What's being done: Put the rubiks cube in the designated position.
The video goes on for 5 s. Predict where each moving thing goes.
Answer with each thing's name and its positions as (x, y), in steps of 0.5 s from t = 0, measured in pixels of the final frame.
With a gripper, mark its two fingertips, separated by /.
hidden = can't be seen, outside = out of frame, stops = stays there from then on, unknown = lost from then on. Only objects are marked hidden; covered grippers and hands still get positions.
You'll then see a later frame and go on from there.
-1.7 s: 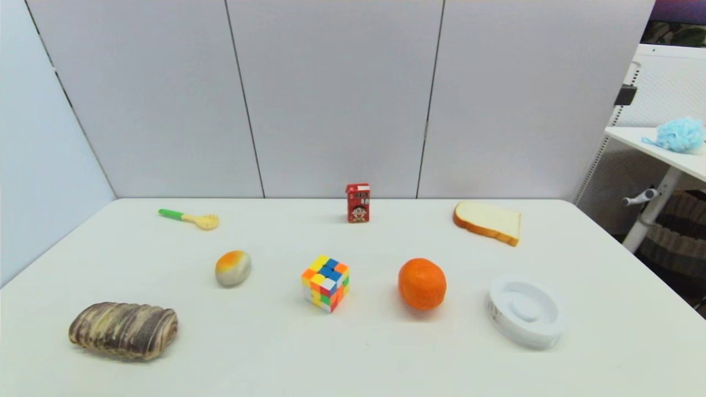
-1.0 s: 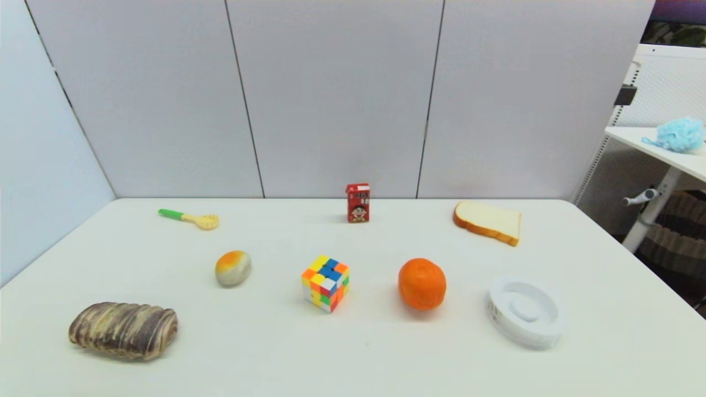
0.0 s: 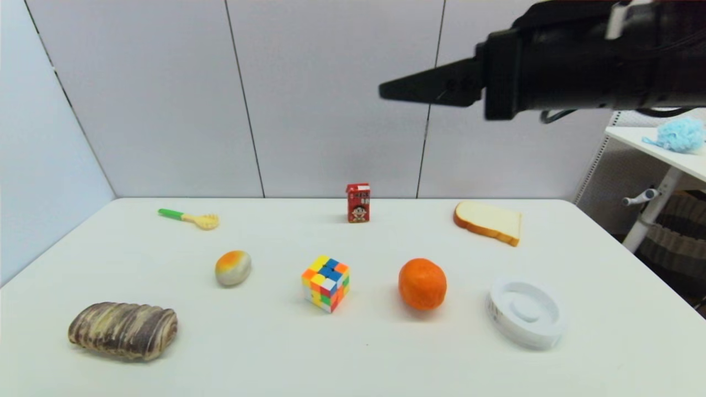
multicolored Rubik's cube: (325, 283) (325, 283) (325, 283) (325, 283) (325, 283) (325, 283) (328, 281) (331, 276) (381, 191) (477, 145) (586, 218)
robot's right gripper: (376, 89)/(426, 74) (315, 201)/(355, 175) (301, 252)/(339, 223) (300, 281)/(331, 240) (296, 294)/(326, 252) (303, 304)/(331, 262) (309, 299)/(329, 269) (312, 292)/(328, 268) (326, 211)/(346, 194) (449, 139)/(470, 126) (572, 230)/(587, 210)

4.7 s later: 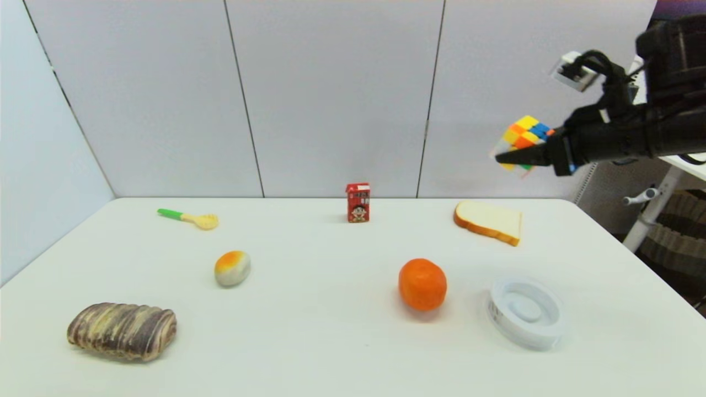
multicolored Rubik's cube: (525, 147) (610, 249) (606, 279) (613, 290) (610, 298) (603, 306) stops
robot's right gripper: (497, 157)/(515, 143) (592, 270)/(606, 247) (588, 295)/(600, 273) (600, 304)/(612, 283) (595, 317)/(607, 296) (588, 323)/(598, 301) (586, 323)/(599, 297) (586, 278)/(605, 247) (610, 200)/(627, 156) (684, 280)/outside outside

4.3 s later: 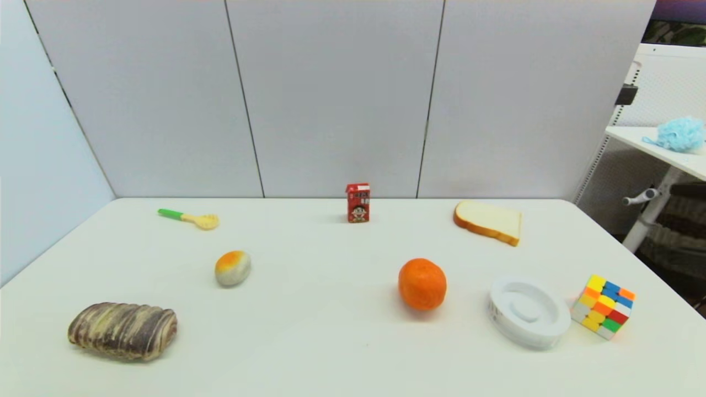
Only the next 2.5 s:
robot's right gripper: (669, 245)/(686, 187) outside outside outside outside outside

